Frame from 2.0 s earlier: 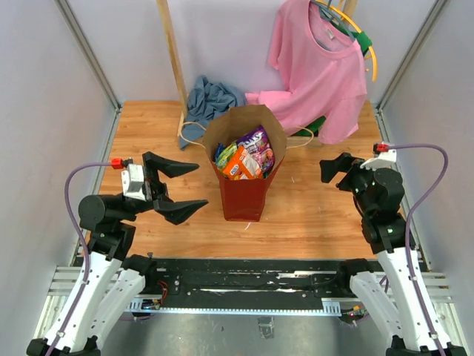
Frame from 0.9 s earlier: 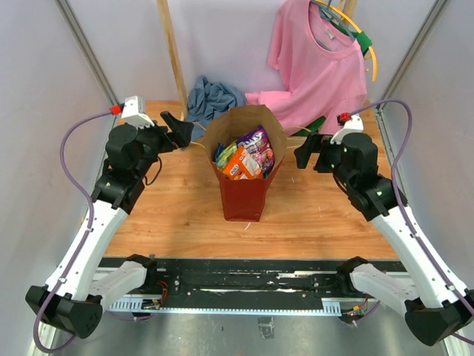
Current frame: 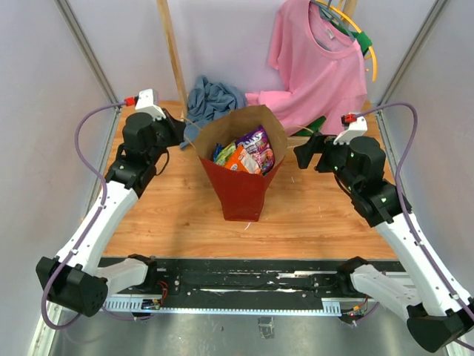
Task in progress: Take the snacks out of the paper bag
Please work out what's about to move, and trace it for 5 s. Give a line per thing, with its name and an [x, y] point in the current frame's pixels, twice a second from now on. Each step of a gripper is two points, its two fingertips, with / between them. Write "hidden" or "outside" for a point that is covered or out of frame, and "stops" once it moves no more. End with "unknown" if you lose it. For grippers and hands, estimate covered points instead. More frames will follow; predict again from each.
red paper bag: [241, 162] [225, 167] [208, 178] [207, 182] [212, 187] stops
green snack packet: [225, 154] [212, 151] [202, 182] [212, 203] [218, 215] stops
orange Fox's candy packet: [242, 164] [222, 168] [210, 193] [209, 215] stops
purple candy packet: [257, 149] [245, 159] [230, 170] [229, 178] [231, 184] stops
blue snack packet: [218, 151] [207, 145] [195, 158] [209, 162] hidden hidden hidden hidden hidden hidden hidden
robot's left gripper: [183, 123]/[183, 122] [178, 107]/[178, 107] [209, 116]/[209, 116] [202, 114]/[226, 129] [107, 78]/[135, 64] [132, 109]/[152, 91] [174, 93]/[193, 91] [196, 115]/[211, 127] [179, 139]/[199, 145] [178, 141]/[197, 146] [178, 142]/[197, 148]
robot's right gripper: [296, 148]/[321, 148] [264, 147]/[292, 136] [245, 160]/[272, 146] [239, 190]/[261, 177] [235, 194]/[256, 182] [241, 221]/[259, 211] [236, 230]/[248, 225] [231, 236]/[242, 235] [227, 223]/[238, 224] [227, 223]/[238, 225] [223, 221]/[224, 221]

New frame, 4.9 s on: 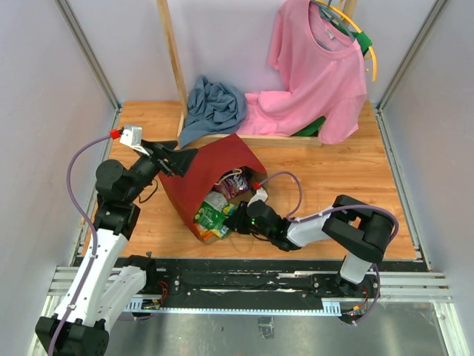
green snack packet: [216, 214] [222, 218] [299, 209] [322, 177] [352, 179] [351, 169] [346, 178] [344, 175] [343, 167] [345, 147] hidden
robot's left gripper: [177, 142]/[197, 148] [172, 145]/[193, 150] [167, 146]/[187, 147] [169, 148]/[189, 146] [170, 150]/[190, 148] [167, 148]/[189, 147] [169, 148]/[190, 146] [164, 150]/[186, 149] [164, 150]/[187, 149] [166, 151]/[188, 150] [166, 146]/[188, 145]
robot's right gripper: [224, 222]/[226, 222] [231, 227]/[231, 227] [304, 219]/[304, 219] [328, 182]/[328, 182] [362, 182]/[363, 182] [356, 164]/[357, 166] [347, 171]/[357, 187] [348, 179]/[353, 188] [348, 174]/[351, 181] [348, 154]/[351, 161] [334, 136]/[337, 143]

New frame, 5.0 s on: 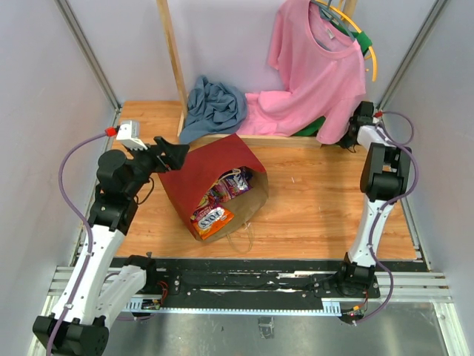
orange Fox's candy packet: [210, 217] [210, 217] [210, 217] [210, 217] [209, 216] [207, 213] [207, 214] [217, 213] [243, 209] [307, 186] [319, 160]
purple candy packet: [230, 184] [230, 184] [230, 184] [230, 184] [230, 184] [227, 185] [227, 188] [236, 200] [242, 204] stops
blue snack packet: hidden hidden hidden hidden hidden [224, 177] [226, 179] [225, 187] [224, 193] stops
robot's right gripper: [333, 136]/[337, 143] [339, 128]/[346, 148] [299, 189]/[315, 202] [235, 221]/[253, 215] [219, 217]/[233, 211] [217, 217]/[227, 214] [224, 217]/[224, 217] [227, 205]/[227, 204] [256, 202]/[256, 202] [322, 173]/[323, 173] [334, 150]/[334, 150]

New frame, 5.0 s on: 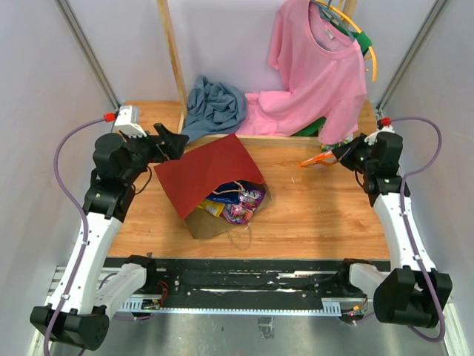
orange Fox's candy packet: [320, 159] [296, 172] [296, 173] [296, 173] [296, 171] [293, 165] [293, 161] stops
robot's left gripper: [164, 137]/[187, 136] [167, 141]/[189, 140] [168, 146]/[190, 146] [173, 150]/[195, 150] [196, 167]/[210, 175] [201, 178]/[214, 195] [217, 183]/[231, 203] [228, 178]/[234, 185] [230, 181]/[230, 181] [224, 176]/[224, 176] [222, 177]/[223, 177]
robot's right gripper: [334, 150]/[334, 150] [282, 193]/[299, 200] [304, 175]/[319, 179] [296, 175]/[312, 176] [289, 185]/[307, 185] [281, 168]/[298, 169] [272, 191]/[292, 191] [273, 213]/[294, 211] [250, 226]/[269, 219] [226, 214]/[237, 209] [212, 226]/[223, 224]

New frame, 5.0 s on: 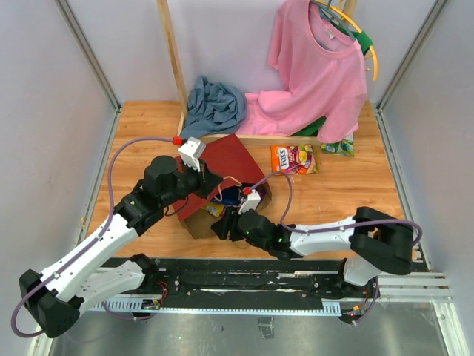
yellow M&M's packet: [210, 207] [210, 207] [210, 207] [210, 207] [204, 218] [232, 220] [267, 215] hidden [344, 196] [340, 198] [338, 195]
robot's right gripper: [212, 226]/[223, 225] [207, 225]/[218, 227] [210, 214]/[219, 217] [211, 214]/[211, 214] [201, 226]/[202, 226] [228, 224]/[228, 224] [289, 193]/[289, 193] [338, 179]/[338, 179] [350, 185]/[350, 185] [346, 187]/[346, 188] [340, 190]/[340, 190]

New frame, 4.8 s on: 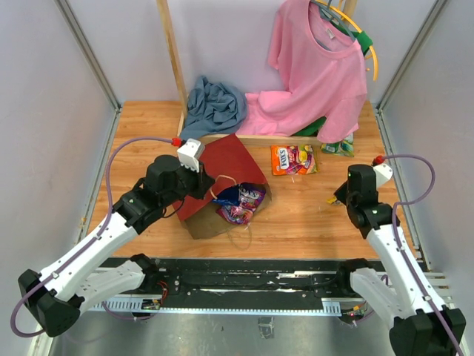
yellow M&M's packet: [338, 199] [336, 188] [320, 158] [319, 155] [318, 154] [318, 154] [320, 155] [327, 161] [352, 159] [360, 146] [359, 140]
robot's right gripper: [343, 188]/[343, 188] [340, 178]/[340, 178] [322, 146]/[341, 160] [332, 161]/[354, 175] [319, 167]/[338, 174] [321, 156]/[335, 157] [320, 153]/[328, 154] [327, 163]/[332, 163] [359, 164]/[364, 167] [361, 142]/[365, 145] [356, 135]/[362, 139]

